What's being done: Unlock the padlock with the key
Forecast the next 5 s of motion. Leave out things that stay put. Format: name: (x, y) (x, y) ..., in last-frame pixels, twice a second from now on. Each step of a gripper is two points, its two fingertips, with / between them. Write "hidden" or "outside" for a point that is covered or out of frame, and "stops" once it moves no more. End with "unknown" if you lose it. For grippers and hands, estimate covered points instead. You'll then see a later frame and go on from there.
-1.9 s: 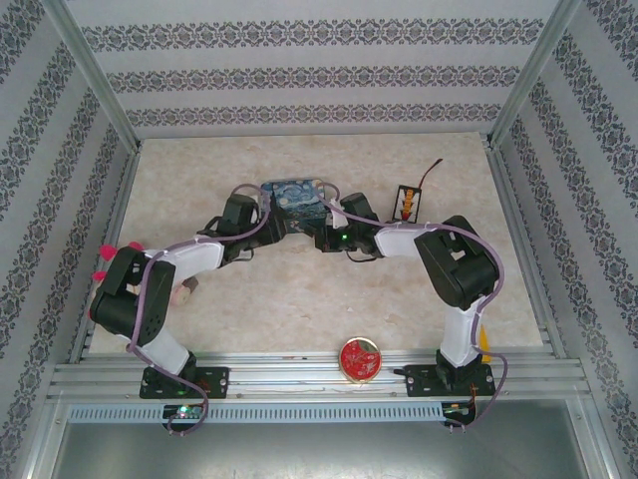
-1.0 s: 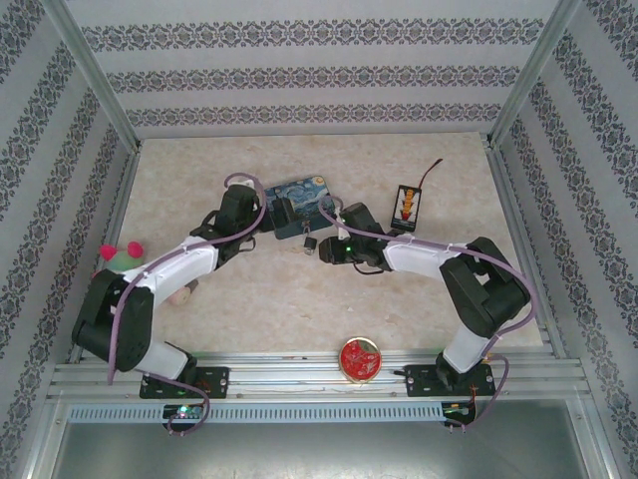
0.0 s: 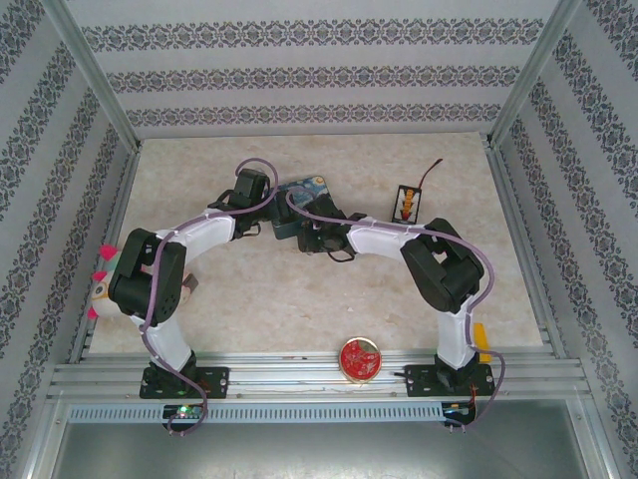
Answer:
blue Starry Night tin box: (300, 207) (301, 207) (303, 214) (307, 220) (309, 223) (309, 222) (308, 222) stops
small silver key: (310, 253) hidden hidden (324, 269) (324, 270) (322, 269) (320, 264) (319, 261) (320, 258) stops
robot's left gripper: (256, 209)/(286, 202) (255, 214)/(285, 207) (246, 223)/(277, 216) (252, 224)/(284, 219) (263, 226)/(297, 226) (263, 229)/(296, 229) stops
robot's right gripper: (305, 242)/(320, 241) (309, 244)/(320, 243) (318, 249)/(318, 249) (322, 258)/(323, 258) (323, 259)/(324, 259) (323, 258)/(324, 258) (323, 253)/(323, 253) (322, 252)/(323, 253) (323, 250)/(324, 250) (323, 249)/(324, 249) (324, 245)/(324, 245)

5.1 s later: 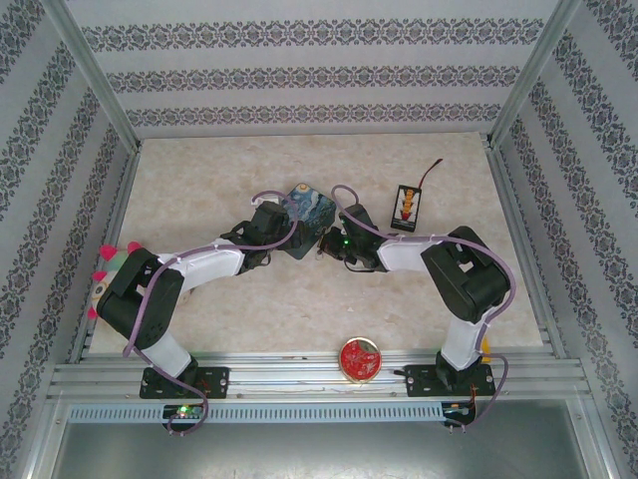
blue Starry Night tin box: (303, 221) (303, 221) (303, 221) (294, 218) (291, 212) (298, 203) (302, 199) stops
small black padlock: (324, 242) (325, 236) (328, 237) (342, 245) (357, 253) (363, 260) (359, 260) (356, 260) stops
small silver key: (320, 253) (320, 246) (322, 247) (336, 257) (347, 262) hidden hidden hidden (353, 271) stops
robot's left gripper: (265, 231)/(297, 230) (265, 231)/(297, 230) (266, 233)/(292, 231) (260, 233)/(282, 228) (254, 223)/(270, 216) (264, 211)/(282, 201) (270, 193)/(287, 184) (240, 200)/(265, 187) (211, 232)/(240, 221) (187, 243)/(221, 233) (173, 242)/(209, 236)
robot's right gripper: (323, 244)/(324, 245) (324, 238)/(325, 238) (327, 239)/(327, 239) (341, 247)/(342, 248) (359, 253)/(359, 253) (364, 263)/(365, 264) (362, 265)/(363, 265) (359, 262)/(360, 262) (351, 264)/(359, 266) (362, 249)/(375, 252) (391, 230)/(424, 236)

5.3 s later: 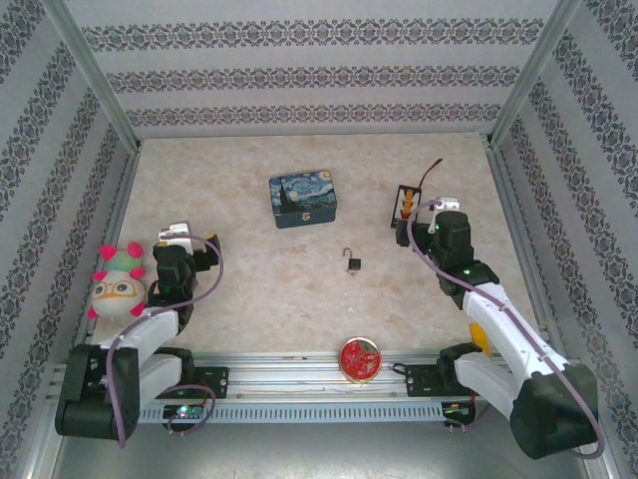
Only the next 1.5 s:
robot's left gripper: (173, 240)/(208, 235) (183, 234)/(217, 232) (198, 217)/(230, 221) (196, 219)/(228, 222)
robot's right gripper: (406, 222)/(442, 225) (421, 229)/(459, 232) (424, 233)/(461, 235) (415, 229)/(450, 230)

